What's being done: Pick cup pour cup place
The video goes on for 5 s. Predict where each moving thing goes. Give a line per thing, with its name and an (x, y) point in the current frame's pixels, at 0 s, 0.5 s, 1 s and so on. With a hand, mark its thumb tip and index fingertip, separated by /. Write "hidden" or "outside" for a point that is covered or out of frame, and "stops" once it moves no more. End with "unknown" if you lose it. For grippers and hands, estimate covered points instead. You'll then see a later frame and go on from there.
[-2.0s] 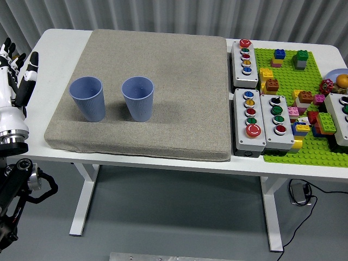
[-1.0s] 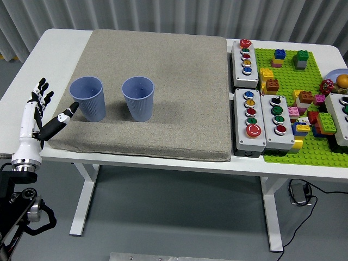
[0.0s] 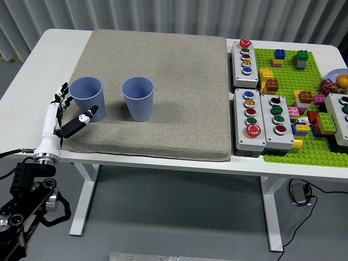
blue plastic cup: (89, 99) (89, 99) (89, 99) (89, 99) (90, 98) (89, 98) (90, 100) (85, 83) (94, 63) (103, 57) (111, 59)
white five-fingered robot hand: (97, 107)/(67, 83) (99, 107)/(69, 85) (103, 106)/(73, 84) (105, 101)/(78, 78) (108, 98)/(80, 76) (104, 98)/(83, 83) (106, 99)/(84, 85) (102, 86)/(80, 66) (110, 76)/(94, 48) (118, 73)/(105, 39) (124, 77)/(116, 39)

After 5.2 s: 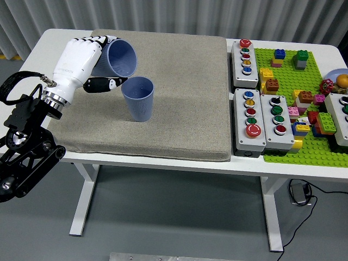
blue plastic cup: (114, 59) (117, 63) (116, 64) (116, 66) (115, 64) (115, 63) (115, 65) (115, 67) (116, 64) stops
white five-fingered robot hand: (126, 79)/(120, 39) (128, 82)/(124, 43) (126, 83)/(123, 45) (125, 84)/(123, 47) (123, 82)/(122, 45) (123, 81)/(123, 44) (122, 82)/(123, 46) (122, 84)/(123, 48) (123, 82)/(125, 46) stops

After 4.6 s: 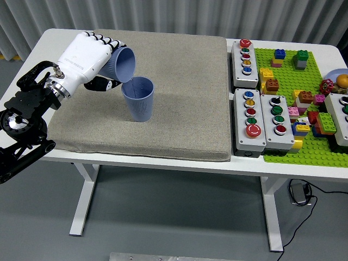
blue plastic cup: (116, 64) (116, 64) (115, 63) (114, 61) (114, 57) (110, 48) (94, 29) (85, 41) (85, 70) (90, 80) (90, 89)
white five-fingered robot hand: (122, 82)/(126, 46) (122, 81)/(126, 45) (121, 80)/(126, 45) (119, 78)/(125, 42) (119, 75)/(125, 39) (115, 67)/(120, 29) (107, 48)/(100, 9) (103, 52)/(84, 22) (104, 72)/(79, 53) (108, 81)/(85, 64) (108, 90)/(86, 73)

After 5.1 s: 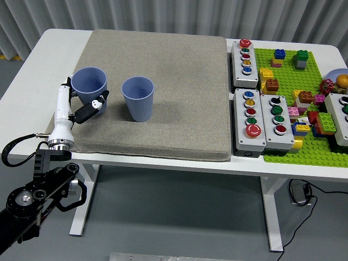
blue plastic cup: (90, 90) (92, 98) (92, 101) (90, 100) (89, 100) stops
white five-fingered robot hand: (108, 91)/(86, 75) (109, 100)/(89, 83) (109, 103)/(88, 86) (107, 102)/(86, 85) (107, 101)/(85, 84) (106, 101)/(81, 80) (108, 103)/(75, 76) (108, 104)/(75, 78) (103, 107)/(70, 81) (94, 107)/(58, 79) (75, 73)/(38, 47)

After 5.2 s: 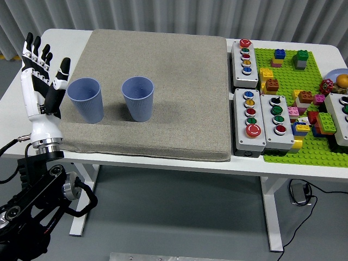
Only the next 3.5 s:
white five-fingered robot hand: (67, 59)/(30, 34) (11, 55)/(22, 49) (2, 60)/(11, 56) (1, 59)/(9, 54) (0, 56)/(8, 51) (0, 56)/(8, 50) (1, 57)/(9, 50) (1, 59)/(10, 52)

